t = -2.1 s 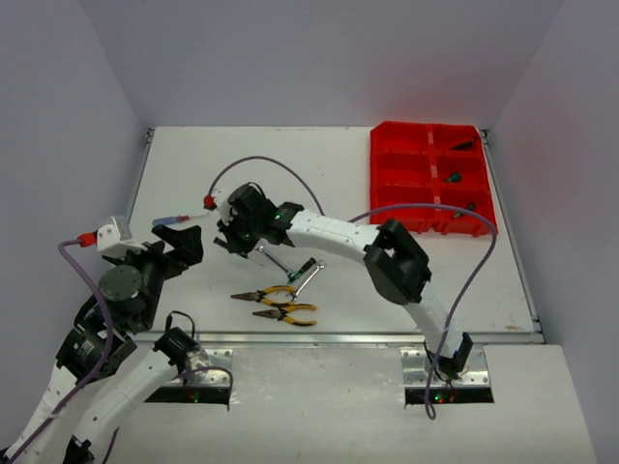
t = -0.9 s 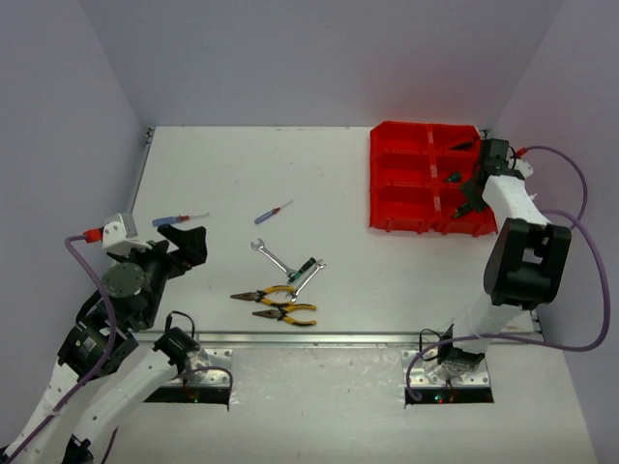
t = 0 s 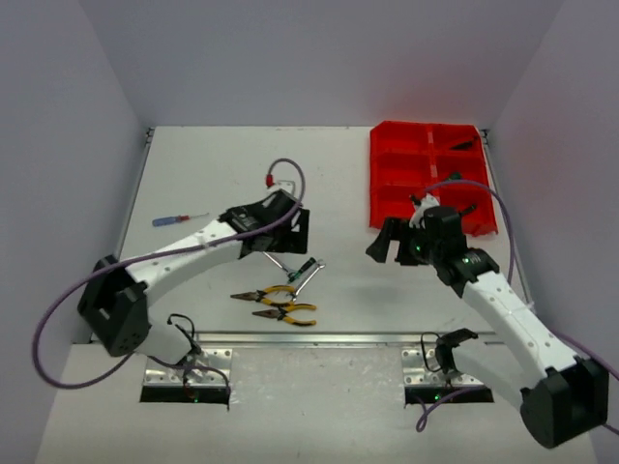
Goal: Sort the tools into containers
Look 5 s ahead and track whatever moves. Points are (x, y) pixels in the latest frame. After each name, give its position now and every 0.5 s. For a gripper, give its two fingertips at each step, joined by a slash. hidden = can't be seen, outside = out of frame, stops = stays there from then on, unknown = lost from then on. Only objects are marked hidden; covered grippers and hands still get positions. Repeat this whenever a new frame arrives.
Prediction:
green and black precision screwdriver: (301, 271) (302, 272) (304, 274) (315, 266) (334, 260) (342, 258) (429, 222) (461, 213) (468, 213) hidden hidden
robot's left gripper: (264, 241)/(298, 245) (304, 261)/(312, 265) (305, 263)/(307, 264) (312, 229)/(314, 229) (332, 238)/(334, 238) (330, 240)/(345, 238) (239, 210)/(272, 196) (174, 244)/(208, 231) (177, 246)/(212, 234) (180, 246)/(216, 234) (174, 243)/(209, 224)
robot's right gripper: (367, 249)/(395, 251) (398, 260)/(430, 260) (395, 262)/(427, 262) (357, 268)/(375, 266) (328, 278)/(335, 274) (329, 268)/(329, 268) (402, 216)/(403, 217) (461, 208)/(462, 209) (455, 196)/(464, 214) (386, 170)/(411, 181) (317, 254)/(347, 244)

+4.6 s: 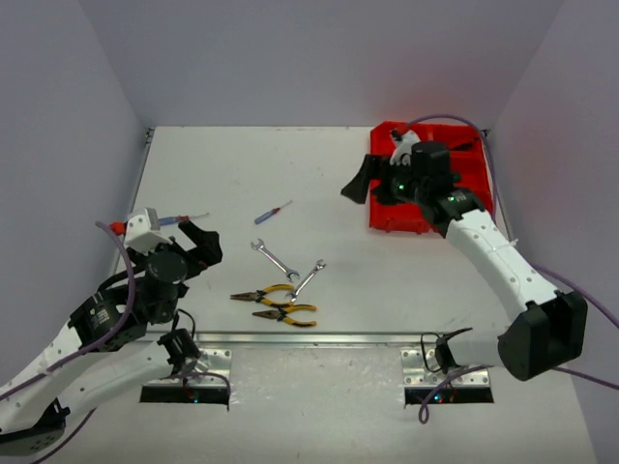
large blue and red screwdriver: (178, 219) (178, 219) (178, 219) (178, 219) (180, 218) (218, 205) (295, 230) (312, 240) (325, 232) (346, 216) (378, 172)
robot's left gripper: (178, 248)/(214, 234) (180, 235)/(214, 215) (156, 212)/(167, 183) (164, 228)/(172, 205) (174, 223)/(175, 220) (257, 175)/(259, 173) (315, 229)/(316, 230) (313, 235)/(314, 235) (314, 241)/(315, 241) (313, 237)/(316, 239) (247, 218)/(277, 218)
robot's right gripper: (347, 190)/(373, 192) (327, 253)/(357, 243) (347, 271)/(374, 260) (352, 285)/(378, 272) (352, 287)/(377, 275) (336, 270)/(362, 259) (304, 227)/(324, 222) (302, 226)/(312, 223) (305, 222)/(313, 221) (306, 222)/(309, 222) (399, 157)/(402, 159)

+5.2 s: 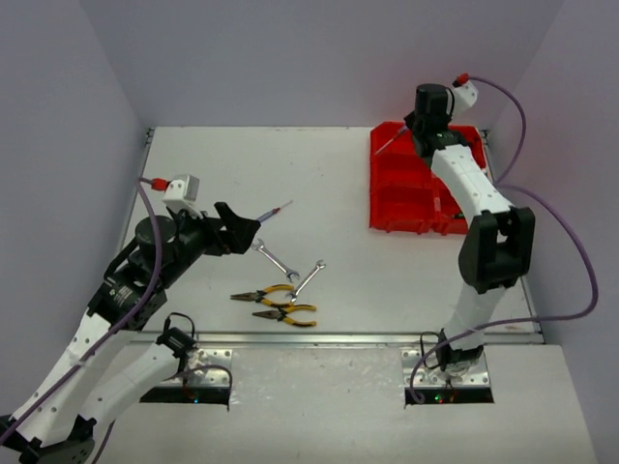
large blue and red screwdriver: (399, 133) hidden hidden hidden hidden (410, 147) (410, 147) (410, 147) (410, 147) (410, 147) hidden
small blue and red screwdriver: (272, 213) (272, 213) (272, 213) (272, 213) (272, 213) (273, 213) (298, 220) (324, 227) (332, 231) (338, 223) (361, 176)
robot's left gripper: (226, 220)/(258, 224) (227, 237)/(259, 240) (227, 236)/(259, 240) (234, 235)/(268, 237) (265, 192)/(295, 197) (264, 214)/(277, 218) (272, 219)/(274, 220) (327, 224)/(328, 225) (333, 236)/(334, 237) (327, 232)/(337, 241) (263, 212)/(295, 220)
robot's right gripper: (418, 113)/(421, 117) (428, 98)/(431, 100) (412, 117)/(422, 123) (410, 92)/(439, 108) (354, 188)/(377, 185) (360, 228)/(380, 218) (359, 222)/(380, 220) (340, 217)/(350, 220) (331, 219)/(334, 219) (329, 217)/(329, 217) (373, 153)/(373, 153)

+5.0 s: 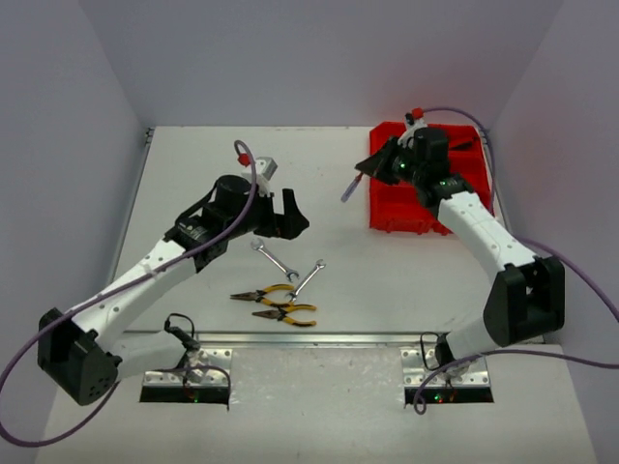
small blue and red screwdriver: (358, 180) (413, 123) (411, 146) (411, 148) (411, 148) (411, 148) (411, 148) (411, 148) (411, 148) hidden hidden
large silver wrench: (275, 260) (275, 260) (275, 260) (275, 260) (275, 260) (275, 260) (275, 260) (275, 258) (278, 243) (334, 195) (413, 148)
robot's left gripper: (276, 215)/(305, 223) (220, 229)/(254, 236) (226, 238)/(260, 244) (219, 241)/(255, 242) (164, 243)/(198, 229) stops
robot's right gripper: (360, 166)/(360, 166) (418, 111)/(418, 111) (398, 111)/(421, 123) (394, 89)/(423, 98) (284, 224)/(307, 209) (266, 264)/(278, 249) (271, 265)/(277, 258) (274, 262)/(275, 261) (279, 242)/(279, 241) (317, 185)/(318, 185) (411, 144)/(412, 145)

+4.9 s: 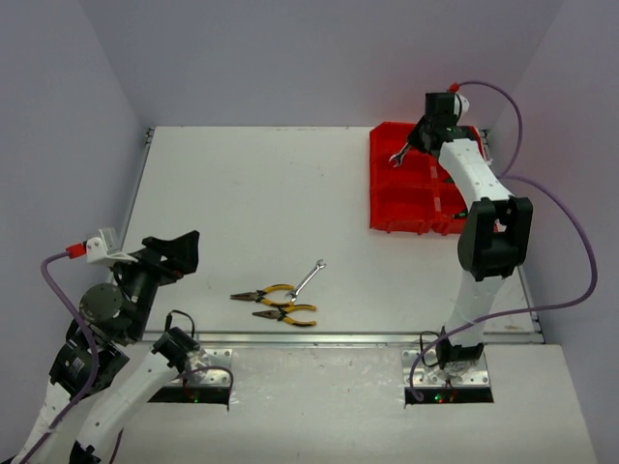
large silver wrench: (413, 143) (415, 166) (409, 166) stops
small silver wrench: (307, 280) (307, 280) (307, 280) (307, 280) (307, 280) (307, 280) (307, 280) (307, 280) (306, 279) (322, 268) (331, 246)
robot's left gripper: (164, 241)/(196, 232) (164, 241)/(196, 232) (163, 241)/(195, 233) (163, 241)/(195, 233) (153, 244)/(184, 233) stops
robot's right gripper: (411, 141)/(412, 141) (412, 170)/(412, 171) (407, 159)/(410, 166) (382, 134)/(401, 156) (308, 219)/(341, 225) (303, 253)/(333, 267) (289, 273)/(311, 287) (299, 280)/(309, 288) (306, 283)/(306, 283) (324, 269)/(324, 269) (333, 245)/(333, 245)

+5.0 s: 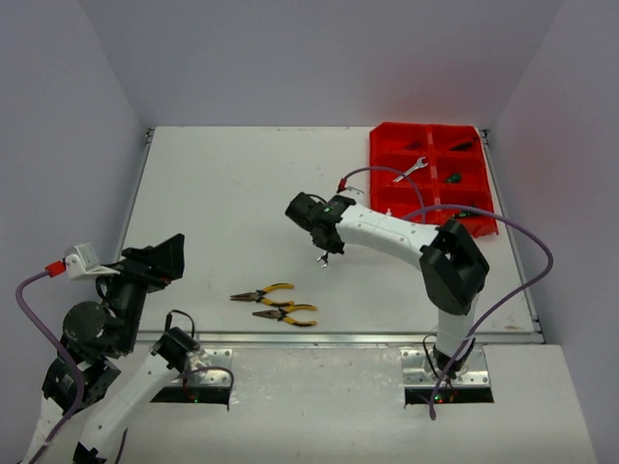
small silver wrench: (331, 246) (382, 172) (405, 165) (401, 175) stops
yellow-handled pliers: (264, 296) (264, 296) (264, 296) (264, 296) (264, 296) (264, 296) (267, 288) (268, 285) stops
robot's left gripper: (153, 245)/(182, 235) (152, 245)/(182, 235) (152, 245)/(181, 235) (152, 245)/(182, 235) (151, 245)/(181, 235) (135, 254)/(160, 239) (142, 251)/(170, 237) (153, 246)/(183, 234) stops
robot's right gripper: (334, 244)/(334, 244) (389, 166)/(389, 166) (410, 162)/(410, 162) (400, 159)/(413, 174) (335, 139)/(367, 144) (268, 283)/(282, 258) (270, 295)/(273, 280) (275, 292)/(281, 271) (273, 294)/(283, 266) (276, 294)/(281, 266) (278, 274)/(281, 257)

